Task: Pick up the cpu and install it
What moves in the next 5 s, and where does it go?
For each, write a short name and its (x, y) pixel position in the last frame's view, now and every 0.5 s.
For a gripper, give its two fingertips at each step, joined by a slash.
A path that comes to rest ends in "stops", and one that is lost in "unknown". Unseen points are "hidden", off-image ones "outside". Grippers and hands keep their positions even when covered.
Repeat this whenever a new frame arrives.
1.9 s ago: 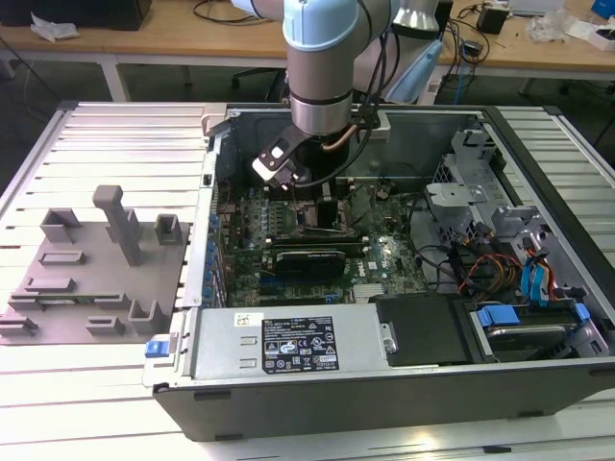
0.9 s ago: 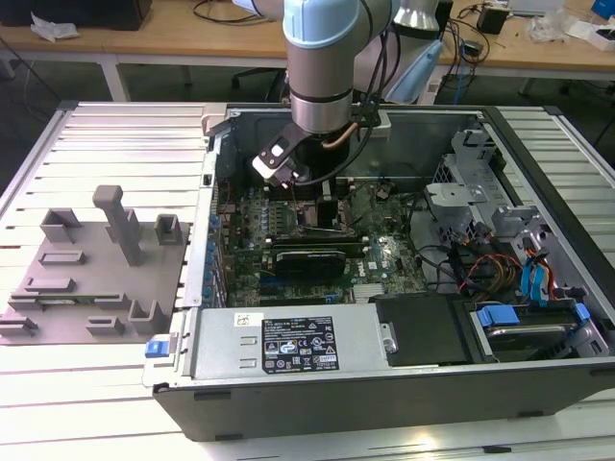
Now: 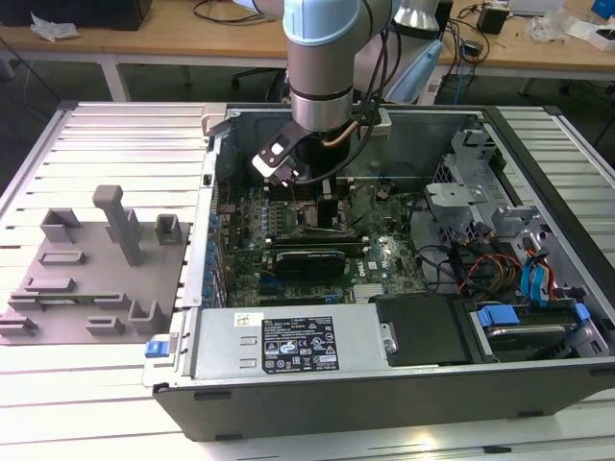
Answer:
gripper: (324, 225)/(321, 207) (323, 220)/(322, 213) (323, 217)/(323, 216) (323, 217)/(323, 216) (322, 218)/(322, 218) (322, 219)/(322, 219) (322, 218)/(322, 218) (323, 214)/(323, 213) (324, 208)/(323, 207) stops

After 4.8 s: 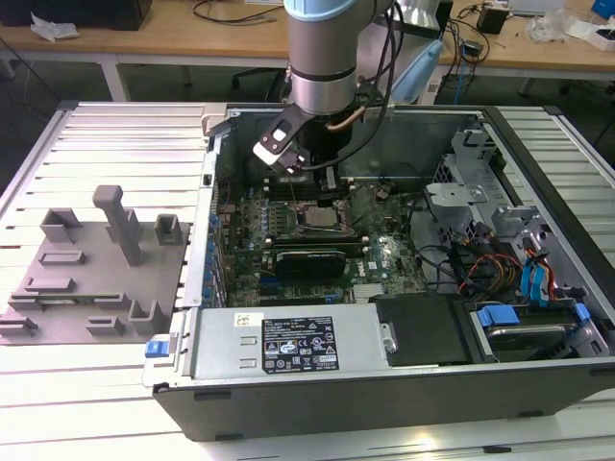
gripper: (323, 206)/(323, 206) (317, 207)/(317, 207) (321, 207)/(321, 207) (322, 203)/(322, 202) (322, 201)/(322, 201) (322, 201)/(322, 201) (322, 201)/(322, 201) (323, 193)/(323, 193) (324, 190)/(324, 189) (324, 186)/(324, 186) (325, 183)/(324, 183)

